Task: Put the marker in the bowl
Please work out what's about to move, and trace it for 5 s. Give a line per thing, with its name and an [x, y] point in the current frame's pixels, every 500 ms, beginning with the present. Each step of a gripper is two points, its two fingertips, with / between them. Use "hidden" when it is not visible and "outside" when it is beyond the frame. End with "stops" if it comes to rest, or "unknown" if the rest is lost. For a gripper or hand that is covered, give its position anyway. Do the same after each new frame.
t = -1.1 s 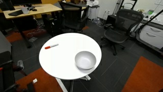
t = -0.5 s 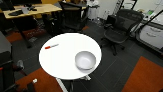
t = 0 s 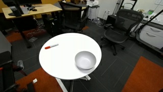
marker with red cap: [51, 47] [51, 47] [51, 47] [51, 47] [51, 47] [51, 47] [51, 47] [51, 47] [51, 46] [51, 46] [52, 42]
gripper: [20, 16]/[22, 14] [36, 33]/[34, 29] [43, 41]/[39, 37] [45, 41]/[41, 38] [46, 42]/[42, 38] [50, 44]/[45, 40] [53, 45]/[48, 42] [53, 47]/[49, 43] [53, 47]/[50, 44] [52, 46]/[51, 45] [53, 43]/[52, 42]

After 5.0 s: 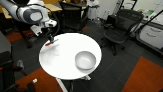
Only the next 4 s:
marker with red cap: [52, 42] [54, 31] [60, 33] [67, 36] [73, 39] [80, 47] [85, 54] [85, 60] [85, 63]
gripper: [53, 43]/[52, 42] [55, 32]/[54, 31] [61, 26]/[60, 25] [68, 31]/[67, 29] [74, 41]/[74, 39] [81, 49]/[81, 47] [85, 54]/[85, 52] [86, 57]/[87, 51] [86, 59]/[87, 50]

